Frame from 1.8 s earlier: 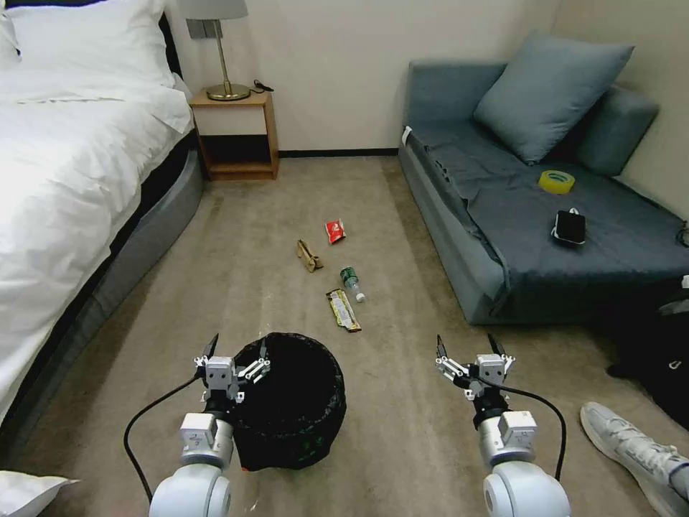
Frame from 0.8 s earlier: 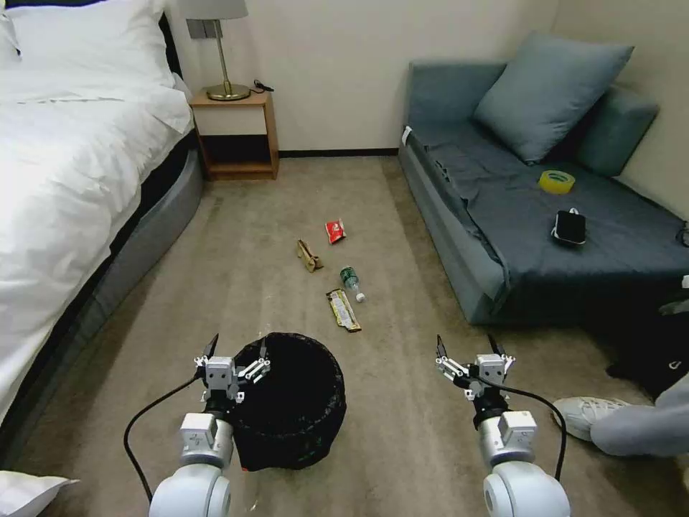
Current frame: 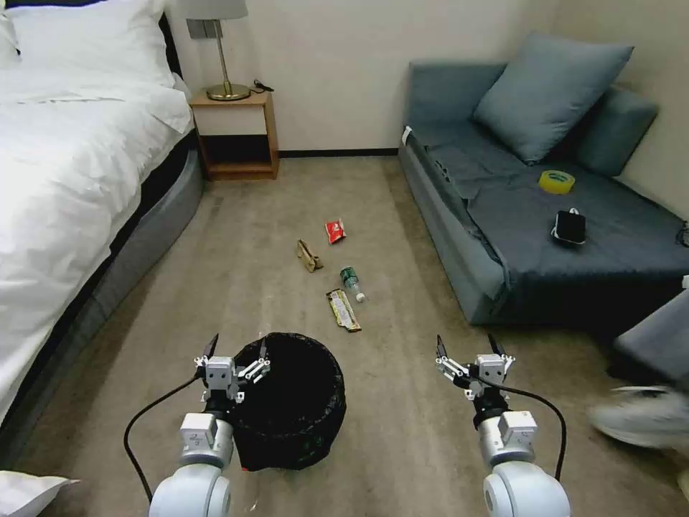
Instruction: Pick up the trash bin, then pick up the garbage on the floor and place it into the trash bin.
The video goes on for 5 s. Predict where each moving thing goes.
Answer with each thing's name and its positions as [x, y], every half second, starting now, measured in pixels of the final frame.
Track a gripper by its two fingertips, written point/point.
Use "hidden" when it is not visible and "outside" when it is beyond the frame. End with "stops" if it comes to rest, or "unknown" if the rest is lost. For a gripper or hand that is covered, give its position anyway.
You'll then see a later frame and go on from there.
black trash bin: [283, 400] [283, 400] [283, 400] [283, 400] [283, 400] [283, 400] [283, 400] [286, 399] [271, 395] [236, 385] [220, 377]
robot's left gripper: [217, 341]/[265, 343] [184, 336]/[237, 331] [154, 335]/[211, 328] [163, 348]/[217, 341] [200, 393]/[247, 382] [209, 406]/[253, 392] [223, 407]/[250, 396] [239, 404]/[241, 402] [218, 388]/[219, 388] [170, 377]/[172, 376] [162, 373]/[163, 373]
robot's right gripper: [490, 338]/[440, 340] [494, 334]/[444, 335] [542, 305]/[482, 299] [544, 307]/[483, 302] [538, 305]/[478, 299] [535, 302]/[475, 297] [534, 303]/[474, 298] [536, 301]/[477, 295] [540, 291]/[482, 282] [539, 288]/[482, 278] [530, 289]/[473, 281]

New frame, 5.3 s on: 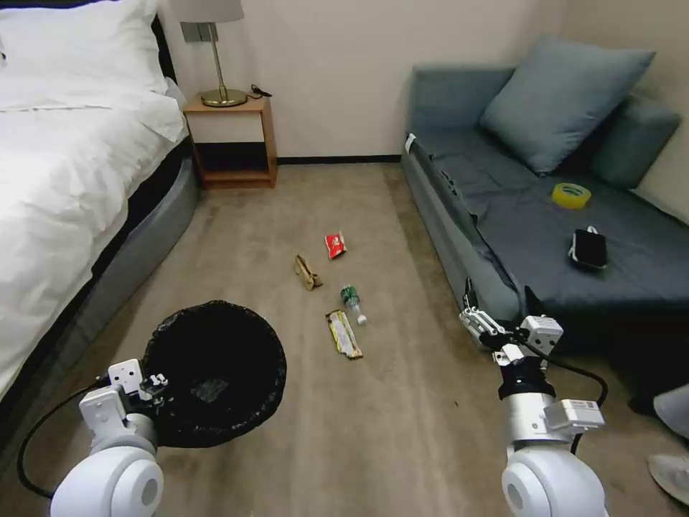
black trash bin: [213, 374] [206, 372] [200, 368] [199, 365] [197, 368] [189, 373] [174, 377] [164, 380] [162, 381] [164, 381] [170, 385]
plastic bottle with green label: [353, 304] [353, 333] [354, 366] [354, 374] [354, 376] [354, 376] [354, 376] [354, 376] [355, 376] [355, 377] [333, 308]
yellow and silver wrapper: [343, 334] [343, 368] [344, 408] [343, 417] stops
red snack packet: [335, 244] [335, 264] [335, 285] [334, 291] stops
crumpled brown paper bag: [307, 273] [305, 296] [301, 323] [300, 329] stops
robot's left gripper: [153, 371]/[155, 370] [145, 369]/[147, 368] [139, 368]/[140, 368] [139, 364]/[140, 363] [140, 366]/[142, 365] [131, 374]/[133, 373] [112, 379]/[114, 379] [99, 382]/[101, 381] [97, 383]/[99, 383] [101, 383]/[102, 383] [106, 385]/[107, 384]
robot's right gripper: [526, 291]/[469, 284] [523, 293]/[466, 287] [516, 294]/[460, 289] [496, 309]/[444, 305] [465, 307]/[416, 309] [406, 342]/[368, 351] [369, 356]/[336, 368] [378, 363]/[348, 378] [371, 371]/[345, 386] [365, 378]/[353, 384] [344, 322]/[336, 325]

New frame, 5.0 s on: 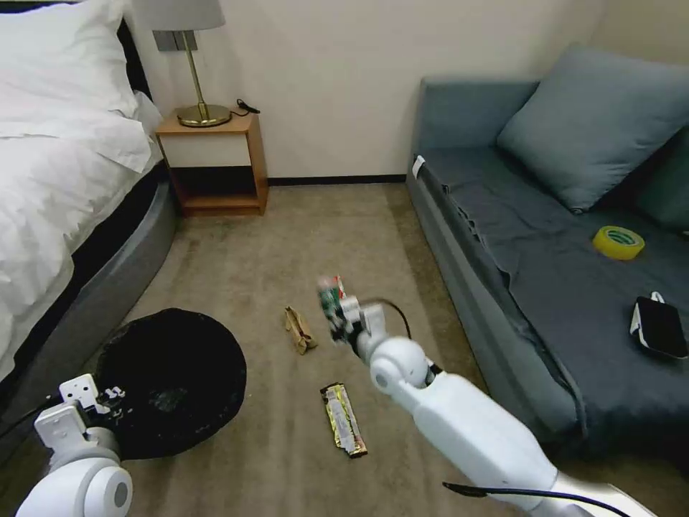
black trash bin: [170, 385] [185, 383] [183, 380] [181, 377] [175, 378] [169, 380] [164, 381] stops
plastic bottle with green label: [333, 308] [211, 326] [198, 360] [185, 394] [183, 396] [180, 398] stops
robot's left gripper: [106, 385]/[107, 384] [123, 385]/[125, 385] [126, 383]/[128, 382] [118, 380]/[119, 380] [111, 383]/[113, 382] [101, 383]/[102, 382] [98, 386]/[99, 385] [96, 388]/[98, 387] stops
robot's right gripper: [344, 322]/[336, 325] [221, 337]/[209, 342] [176, 387]/[162, 395] [212, 376]/[174, 401] [272, 280]/[222, 301] [367, 344]/[332, 364] [355, 388]/[325, 411] [360, 396]/[332, 420] [362, 399]/[334, 423] [362, 401]/[333, 424] [359, 406]/[334, 427]

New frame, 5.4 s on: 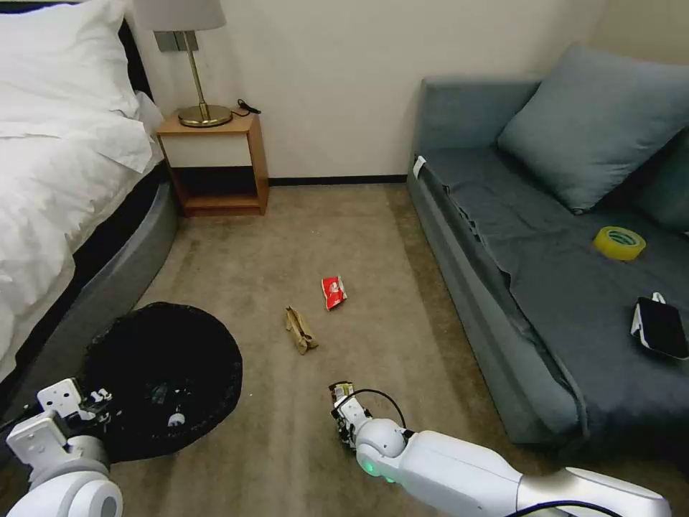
black trash bin: [162, 382] [162, 383] [167, 382] [193, 383] [208, 383] [207, 382] [200, 380] [195, 377] [190, 375] [188, 375] [184, 376]
plastic bottle with green label: [175, 400] [177, 401] [180, 401] [202, 403] [216, 403] [215, 403] [210, 398] [206, 395] [201, 393] stops
yellow and silver wrapper: [347, 418] [346, 420] [367, 379] [282, 303] [194, 358] [216, 386] [212, 384] [208, 383] [203, 381] stops
red snack packet: [334, 292] [334, 292] [334, 292] [334, 292] [334, 292] [334, 292] [334, 292] [334, 292] [334, 296] [332, 318] [331, 336]
crumpled brown paper bag: [300, 331] [300, 331] [300, 331] [300, 331] [300, 331] [300, 331] [300, 331] [300, 331] [300, 336] [296, 364] [293, 387]
robot's left gripper: [94, 386]/[95, 386] [95, 388]/[97, 387] [100, 387]/[101, 386] [129, 386]/[131, 385] [146, 385]/[148, 385] [146, 384]/[147, 383] [139, 381]/[140, 381] [131, 380]/[133, 379] [127, 378]/[128, 377] stops
robot's right gripper: [355, 411]/[342, 422] [348, 418]/[348, 418] [370, 381]/[370, 381] [293, 303]/[292, 304] [202, 360]/[202, 360] [219, 360]/[195, 375] [322, 230]/[273, 250] [512, 256]/[448, 261] [485, 303]/[425, 304] [474, 301]/[416, 304] [471, 299]/[413, 303]

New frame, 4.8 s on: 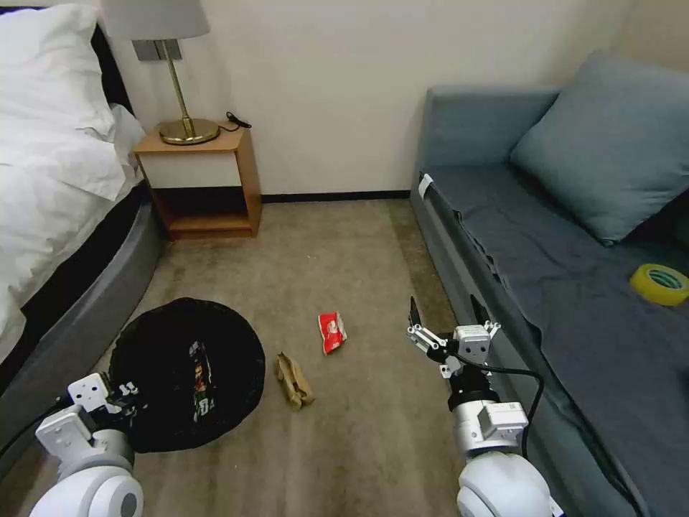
black trash bin: [186, 375] [180, 378] [173, 381] [162, 386] [151, 387] [144, 387] [142, 387] [141, 387] [139, 388] [154, 387] [160, 386]
plastic bottle with green label: [198, 393] [192, 395] [186, 396] [175, 400] [164, 401] [158, 400] [156, 400] [155, 400] [153, 401] [167, 401] [173, 400]
yellow and silver wrapper: [200, 381] [194, 383] [189, 385] [178, 389] [166, 390] [160, 389] [159, 389] [157, 390] [155, 390] [168, 390] [174, 389]
red snack packet: [332, 332] [331, 343] [331, 354] [331, 361] [331, 361] [331, 361] [332, 361] [333, 361] [335, 361] [266, 299] [226, 302]
crumpled brown paper bag: [294, 381] [292, 395] [291, 409] [290, 418] stops
robot's left gripper: [124, 379]/[125, 379] [123, 380]/[124, 379] [110, 383]/[112, 382] [99, 390]/[100, 389] [85, 393]/[87, 392] [77, 392]/[78, 391] [70, 395]/[71, 394] [69, 395]/[71, 394] [69, 395]/[71, 394] [86, 392]/[87, 391] [98, 392]/[99, 391]
robot's right gripper: [472, 299]/[414, 302] [465, 293]/[408, 298] [417, 284]/[371, 293] [374, 328]/[338, 343] [351, 342]/[319, 359] [362, 344]/[334, 361] [352, 348]/[331, 361] [345, 355]/[339, 359] [343, 354]/[343, 354] [308, 275]/[308, 275] [200, 329]/[199, 330]

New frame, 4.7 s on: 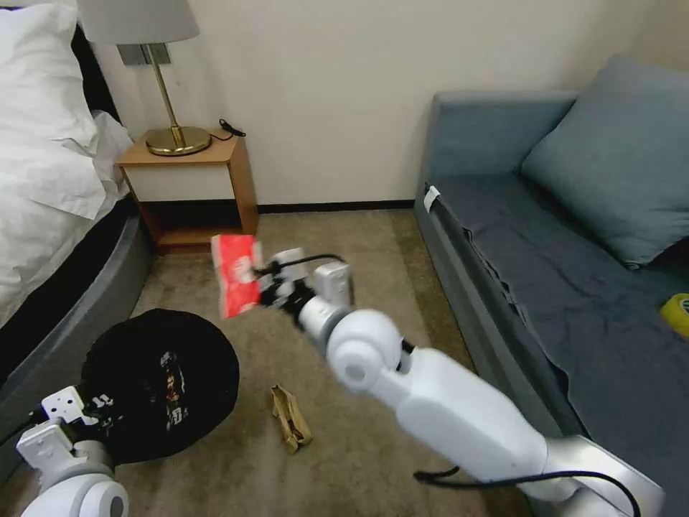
black trash bin: [159, 387] [161, 385] [163, 384] [163, 383] [163, 382] [158, 382] [156, 383] [157, 383] [154, 383] [162, 381] [175, 379]
plastic bottle with green label: [172, 401] [173, 400] [175, 400] [175, 399] [175, 398] [169, 397] [167, 399] [169, 399] [166, 399] [173, 397] [186, 395]
yellow and silver wrapper: [173, 390] [175, 388] [176, 387] [176, 385] [175, 385] [169, 384] [167, 385] [169, 386] [166, 385] [174, 384] [187, 382]
red snack packet: [238, 275] [219, 320] [200, 365] [188, 392] [187, 390] [182, 390] [180, 391] [182, 392] [179, 391] [186, 389] [198, 389]
crumpled brown paper bag: [290, 418] [290, 418] [290, 418] [290, 418] [290, 418] [290, 418] [289, 418] [286, 418] [283, 402] [280, 329] [262, 273]
robot's left gripper: [94, 392]/[96, 392] [101, 391]/[102, 391] [104, 390]/[105, 389] [96, 388]/[98, 387] [98, 388]/[99, 387] [89, 391]/[91, 390] [91, 390]/[93, 389] [92, 391]/[94, 390] [89, 391]/[91, 390] [93, 389]/[95, 388] [119, 386]/[120, 385]
robot's right gripper: [259, 270]/[258, 270] [183, 355]/[183, 355] [193, 356]/[174, 367] [324, 274]/[289, 298] [311, 359]/[280, 389] [302, 397]/[278, 433] [305, 407]/[285, 439] [297, 421]/[289, 434] [288, 425]/[287, 426] [326, 317]/[325, 317] [218, 310]/[216, 311]

